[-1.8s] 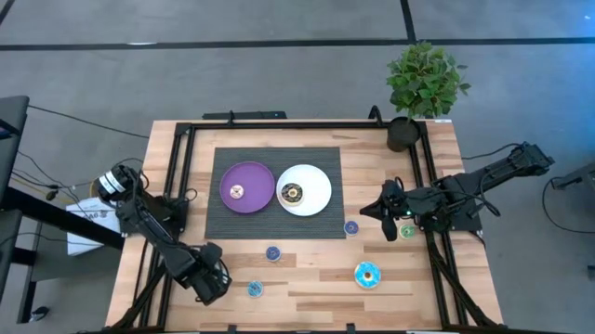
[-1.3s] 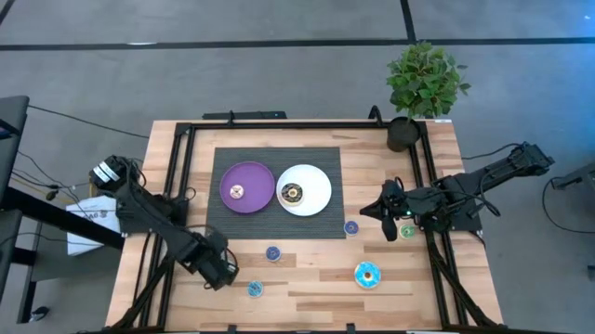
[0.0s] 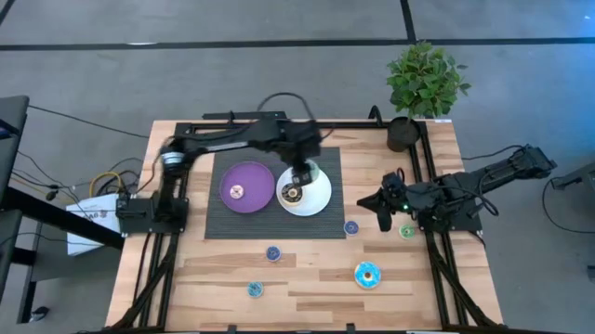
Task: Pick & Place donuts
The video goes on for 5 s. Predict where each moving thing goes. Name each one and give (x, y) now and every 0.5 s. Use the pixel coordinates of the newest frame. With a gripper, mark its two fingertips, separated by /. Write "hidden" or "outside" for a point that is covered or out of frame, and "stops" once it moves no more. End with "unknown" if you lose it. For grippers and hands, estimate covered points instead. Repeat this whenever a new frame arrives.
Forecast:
robot's left gripper: (305, 162)/(308, 171) (309, 169)/(311, 177) (310, 165)/(312, 173) (309, 169)/(311, 176) (309, 171)/(311, 178) (307, 170)/(310, 180) (306, 168)/(309, 178) (303, 157)/(306, 167) (296, 160)/(301, 172) (292, 202)/(295, 208) (267, 214)/(267, 214)

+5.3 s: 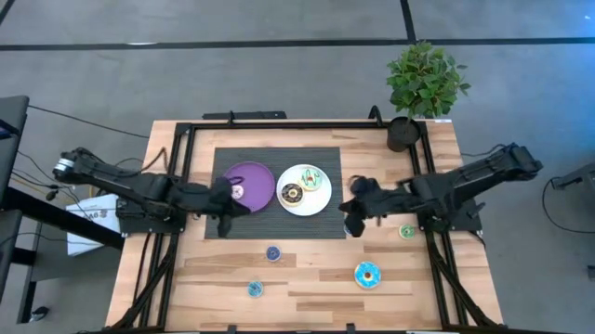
robot's left gripper: (251, 211)/(251, 211) (239, 206)/(239, 206) stops
robot's right gripper: (340, 207)/(340, 207) (352, 222)/(353, 221) (353, 227)/(357, 221) (349, 228)/(356, 218) (350, 227)/(356, 217) (348, 227)/(353, 220) (351, 227)/(355, 220) (351, 228)/(354, 222) stops

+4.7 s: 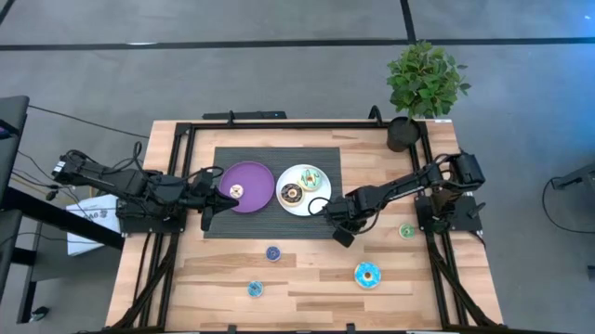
robot's left gripper: (239, 203)/(239, 203) (239, 203)/(239, 203) (239, 203)/(239, 203) (239, 202)/(239, 202) (232, 200)/(232, 200) (233, 201)/(233, 201) (233, 201)/(233, 201) (232, 202)/(232, 202) (234, 201)/(234, 201) (249, 199)/(249, 199) (254, 195)/(254, 195)
robot's right gripper: (351, 228)/(353, 225) (354, 229)/(355, 226) (325, 213)/(327, 210) (272, 171)/(274, 168) (257, 176)/(259, 174) (259, 179)/(261, 177) (263, 175)/(265, 173) (262, 177)/(266, 172) (262, 179)/(268, 173) stops

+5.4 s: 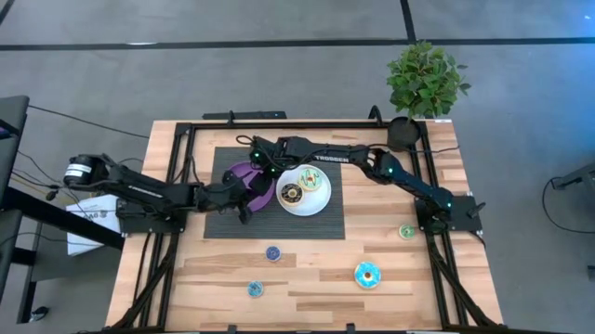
robot's left gripper: (261, 193)/(261, 193) (261, 191)/(261, 191) (258, 191)/(258, 191) (262, 194)/(262, 194) (259, 195)/(259, 195) (259, 198)/(259, 198) (256, 195)/(256, 195) (249, 196)/(249, 196) (248, 195)/(248, 195) (260, 201)/(260, 201) (266, 232)/(266, 232)
robot's right gripper: (259, 184)/(263, 178) (260, 186)/(264, 180) (260, 188)/(264, 182) (262, 188)/(266, 182) (262, 186)/(265, 181) (264, 181)/(267, 175) (275, 168)/(276, 166) (267, 180)/(267, 180) (290, 194)/(290, 194) (329, 209)/(329, 209) (347, 211)/(347, 211)

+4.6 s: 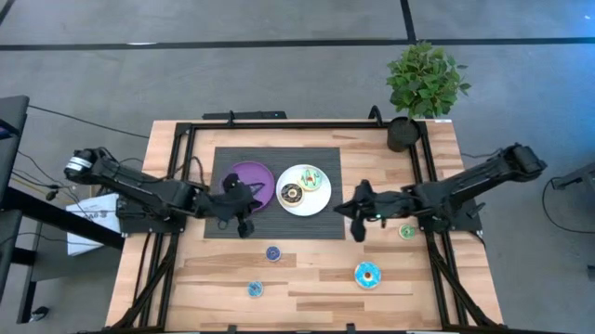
robot's left gripper: (264, 204)/(264, 204) (261, 240)/(261, 240) (252, 262)/(255, 268) (249, 274)/(263, 289) (248, 277)/(265, 290) (247, 283)/(264, 296) (249, 284)/(262, 294) (250, 285)/(261, 293) (247, 286)/(258, 294) (247, 264)/(258, 273) (256, 211)/(265, 221)
robot's right gripper: (334, 209)/(334, 209) (349, 210)/(349, 210) stops

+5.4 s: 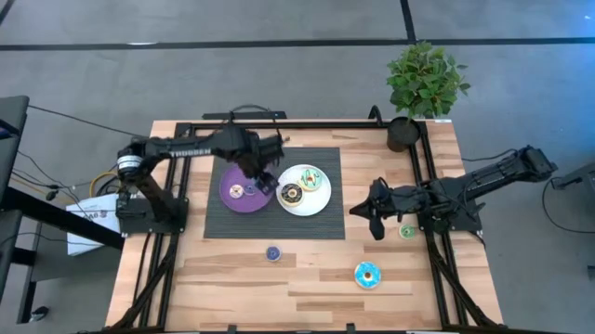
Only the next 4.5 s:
robot's left gripper: (257, 175)/(265, 184) (243, 155)/(251, 164) (235, 173)/(242, 181) (236, 172)/(244, 180) (235, 171)/(244, 179) (238, 166)/(248, 177) (246, 160)/(257, 171) (280, 172)/(287, 186) (272, 200)/(276, 216) (241, 200)/(242, 216)
robot's right gripper: (349, 211)/(349, 211) (348, 197)/(348, 197) (348, 191)/(348, 191) (348, 189)/(348, 189) (348, 189)/(348, 189) (348, 189)/(348, 189) (348, 189)/(348, 189) (348, 189)/(348, 189) (346, 190)/(346, 190) (332, 182)/(332, 182)

